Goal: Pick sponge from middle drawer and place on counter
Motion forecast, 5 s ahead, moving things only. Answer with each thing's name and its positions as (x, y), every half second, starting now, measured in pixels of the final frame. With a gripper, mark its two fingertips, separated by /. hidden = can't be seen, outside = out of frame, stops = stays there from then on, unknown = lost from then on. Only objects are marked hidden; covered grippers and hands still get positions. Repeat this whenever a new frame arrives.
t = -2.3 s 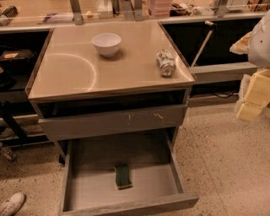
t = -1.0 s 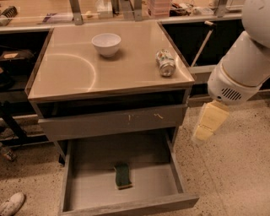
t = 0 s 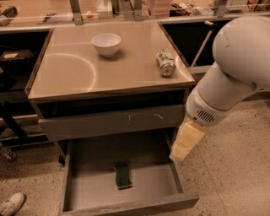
robot gripper with yellow fingers: (175, 160)/(192, 104) (161, 168)/(178, 116) (146, 176)/(165, 129) (133, 179)/(151, 137) (119, 182)/(138, 145) (119, 181)/(141, 148) (118, 179)/(142, 148) (105, 190)/(133, 163) (99, 194)/(128, 169) (99, 192)/(130, 171) (102, 189)/(133, 171)

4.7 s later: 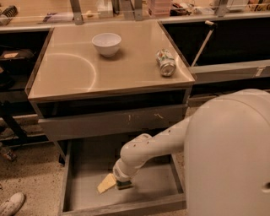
robot gripper with yellow fingers: (99, 192)/(130, 172) (102, 188)/(134, 171) (103, 186)/(135, 172) (103, 185)/(135, 173) (104, 182)/(136, 171) (105, 181)/(137, 172) (104, 184)/(137, 176) (106, 184)/(136, 176) (113, 182)/(131, 174) (118, 180)/(132, 173) (118, 180)/(131, 173)

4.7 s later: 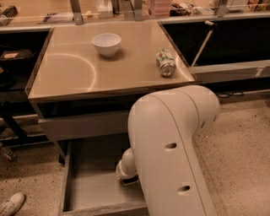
green and yellow sponge: (127, 173) (124, 175) (121, 176) (123, 175) (123, 171) (120, 166) (112, 157) (104, 150) (100, 135) (96, 112) (92, 92)
robot gripper with yellow fingers: (120, 179)/(132, 172) (117, 180)/(131, 173) (115, 181)/(129, 174) (117, 179)/(131, 172) (116, 176)/(131, 168) (113, 172)/(128, 163) (104, 164)/(120, 154) (96, 157)/(112, 146) (93, 143)/(110, 131) (88, 121)/(106, 109) (85, 102)/(103, 89)

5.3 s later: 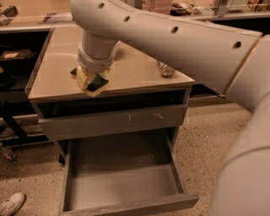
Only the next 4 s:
green and yellow sponge: (89, 80) (79, 72) (65, 69) (58, 71) (59, 76) stops
robot gripper with yellow fingers: (83, 89)/(100, 77) (73, 82)/(89, 70) (60, 78)/(76, 66) (53, 81)/(69, 68) (52, 85)/(68, 73) (54, 85)/(69, 73) (54, 85)/(69, 73) (52, 86)/(72, 72) (46, 88)/(81, 69)

